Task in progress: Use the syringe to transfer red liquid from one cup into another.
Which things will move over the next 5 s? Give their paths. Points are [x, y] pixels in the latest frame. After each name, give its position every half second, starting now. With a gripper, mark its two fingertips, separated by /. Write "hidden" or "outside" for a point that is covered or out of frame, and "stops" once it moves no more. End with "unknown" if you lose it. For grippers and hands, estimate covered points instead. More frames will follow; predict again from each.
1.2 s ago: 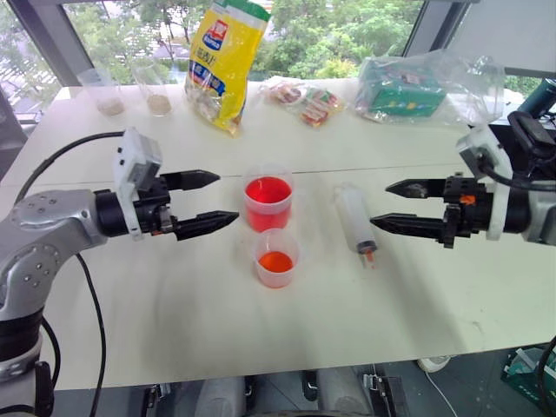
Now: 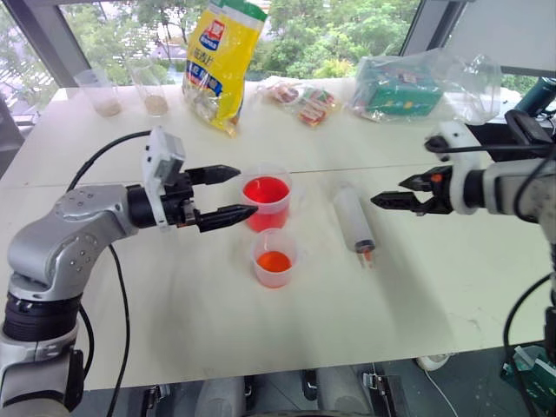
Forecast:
clear plastic syringe: [353, 218] [354, 218] [356, 217] [341, 169] [298, 113] [271, 146] [267, 165] [267, 168] [268, 168] [269, 163] [269, 158]
left gripper: [241, 172]/[259, 208] [242, 175]/[260, 211] [238, 171]/[257, 206] [232, 160]/[251, 194] [228, 146]/[246, 180] [235, 136]/[253, 171] [253, 127]/[272, 162] [264, 130]/[278, 150] [271, 131]/[278, 137] [273, 120]/[280, 125] [271, 110]/[278, 117]
right gripper: [398, 183]/[370, 200] [366, 202]/[341, 215] [357, 206]/[338, 215] [340, 156]/[321, 164] [302, 94]/[277, 105] [275, 129]/[252, 141] [270, 150]/[249, 164] [271, 155]/[250, 169] [273, 156]/[252, 170] [276, 151]/[254, 165] [275, 149]/[254, 164]

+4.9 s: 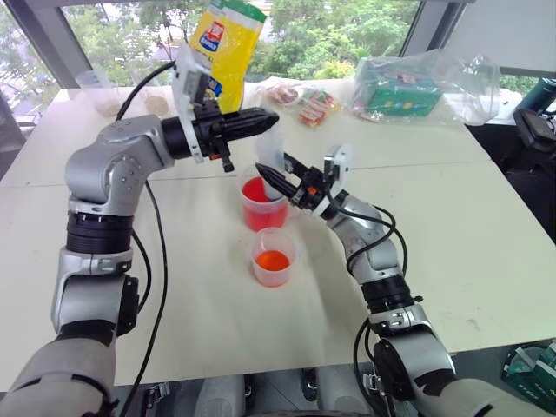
clear plastic syringe: [270, 160] [268, 148] [275, 132] [277, 160] [273, 188] [273, 202] [274, 203] [273, 201] [268, 206] [268, 195] [297, 167]
left gripper: [273, 112]/[280, 117] [256, 110]/[267, 123] [217, 125]/[239, 154] [215, 115]/[236, 144] [232, 120]/[248, 150] [254, 120]/[268, 153] [267, 125]/[280, 154] [272, 143]/[278, 149] [266, 149]/[271, 156] [248, 139]/[257, 156] [226, 138]/[241, 170]
right gripper: [276, 150]/[255, 164] [273, 141]/[252, 156] [280, 124]/[257, 138] [282, 153]/[258, 172] [279, 182]/[256, 201] [277, 194]/[256, 213] [278, 194]/[256, 213] [277, 189]/[256, 208] [271, 188]/[249, 207] [273, 178]/[250, 196] [301, 151]/[279, 163]

